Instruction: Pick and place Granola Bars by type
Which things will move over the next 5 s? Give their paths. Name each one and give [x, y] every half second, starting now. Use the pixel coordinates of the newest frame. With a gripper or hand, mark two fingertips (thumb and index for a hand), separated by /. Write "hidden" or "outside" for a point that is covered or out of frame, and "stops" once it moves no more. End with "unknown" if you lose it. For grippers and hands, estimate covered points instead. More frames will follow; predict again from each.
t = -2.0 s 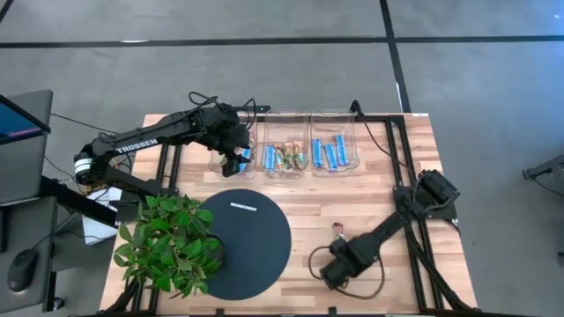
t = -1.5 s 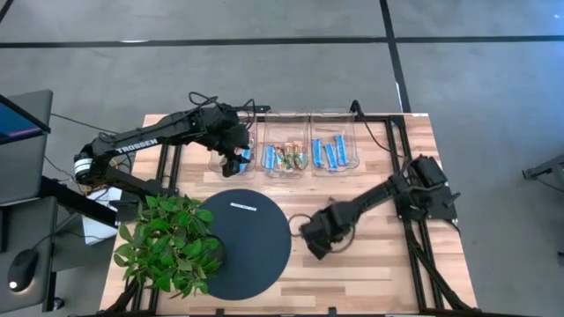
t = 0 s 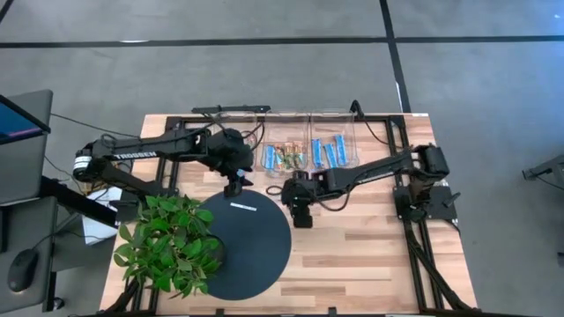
white and blue granola bar: hidden hidden [293, 203] [295, 206] [297, 209] [297, 209] [297, 210] [297, 208] [295, 194] [291, 171] [287, 148]
robot's right gripper: [290, 208]/[289, 198] [290, 204]/[291, 196] [291, 205]/[292, 194] [295, 209]/[296, 200] [302, 221]/[303, 214] [299, 218]/[301, 204] [303, 219]/[305, 205] [306, 220]/[307, 210] [308, 220]/[309, 214] [302, 209]/[304, 203] [285, 157]/[289, 156]

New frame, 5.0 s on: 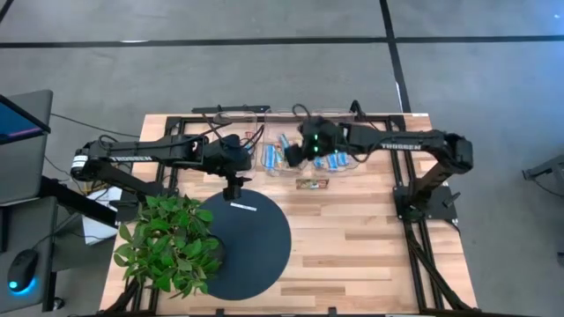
white and blue granola bar: [287, 148] [283, 139] [280, 137] [279, 143] stops
robot's left gripper: [250, 165]/[251, 179] [250, 166]/[251, 179] [255, 164]/[257, 177] [278, 177]/[277, 190] [303, 191]/[301, 204] [314, 190]/[313, 202] [312, 182]/[312, 194] [311, 183]/[311, 191] [312, 194]/[310, 201] [315, 192]/[309, 197] [320, 184]/[313, 186]
robot's right gripper: [285, 157]/[289, 156] [280, 150]/[283, 149] [278, 137]/[286, 135] [298, 121]/[308, 115] [356, 119]/[367, 112] [360, 129]/[371, 121] stops

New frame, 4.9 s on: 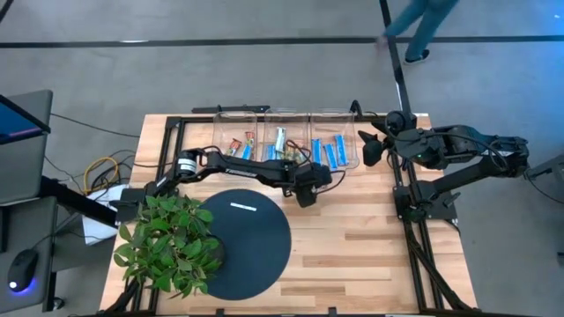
green and red granola bar: hidden hidden hidden [321, 183] [321, 182] [322, 182] hidden [326, 206] stops
robot's left gripper: [321, 182]/[314, 185] [318, 183]/[312, 185] [325, 175]/[319, 178] [323, 184]/[316, 186] [325, 172]/[319, 174] [322, 174]/[316, 177] [323, 191]/[316, 193] [327, 199]/[321, 203] [329, 203]/[325, 210] [325, 199]/[323, 208] [319, 199]/[318, 213]

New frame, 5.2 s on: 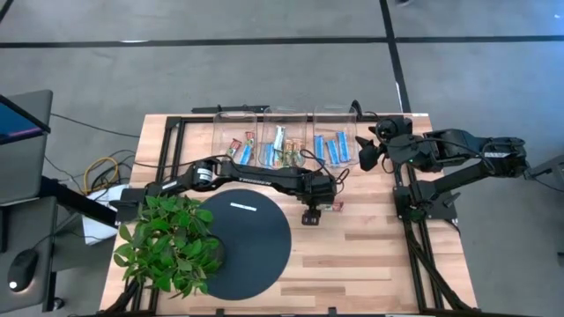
green and red granola bar: [327, 206] [327, 206] [327, 206] [327, 207] [328, 208] [331, 202] [333, 192] [329, 173] hidden hidden hidden
robot's left gripper: [320, 197]/[319, 212] [320, 196]/[319, 212] [315, 200]/[314, 215] [313, 203]/[313, 212] [315, 203]/[314, 210] [319, 199]/[318, 206] [322, 191]/[321, 199] [315, 166]/[315, 174] [288, 139]/[290, 147] [267, 127]/[270, 134] [264, 123]/[268, 130]

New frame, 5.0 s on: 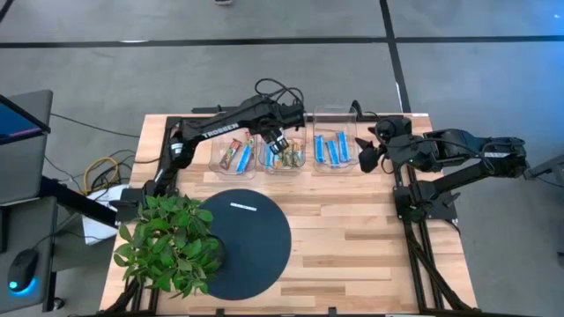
robot's left gripper: [264, 123]/[268, 130] [252, 127]/[255, 134] [237, 141]/[243, 146] [229, 147]/[236, 150] [231, 145]/[240, 151] [247, 141]/[252, 152] [250, 125]/[254, 138] [224, 138]/[227, 149] [208, 144]/[210, 154] [207, 151]/[209, 160] [216, 161]/[217, 169]
robot's right gripper: [355, 139]/[367, 129] [355, 142]/[366, 132] [354, 140]/[366, 131] [353, 141]/[364, 131] [353, 142]/[363, 132] [350, 137]/[361, 126] [344, 149]/[350, 134] [345, 161]/[344, 147] [349, 170]/[347, 157] [359, 171]/[358, 159] [361, 178]/[358, 165]

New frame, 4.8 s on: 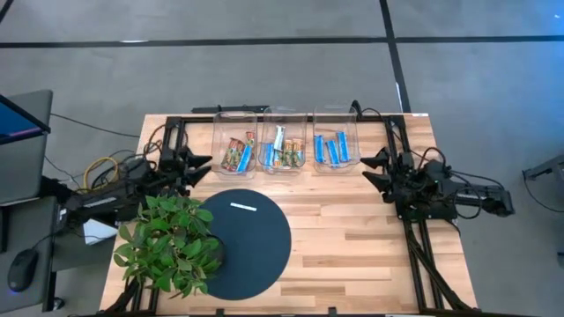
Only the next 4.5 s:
human hand: outside outside outside outside outside outside [7, 255]/[22, 255] [17, 257]/[34, 256] stops
robot's left gripper: [213, 157]/[212, 166] [217, 165]/[218, 174] stops
robot's right gripper: [362, 172]/[360, 160] [358, 181]/[356, 169] [353, 182]/[353, 172] stops

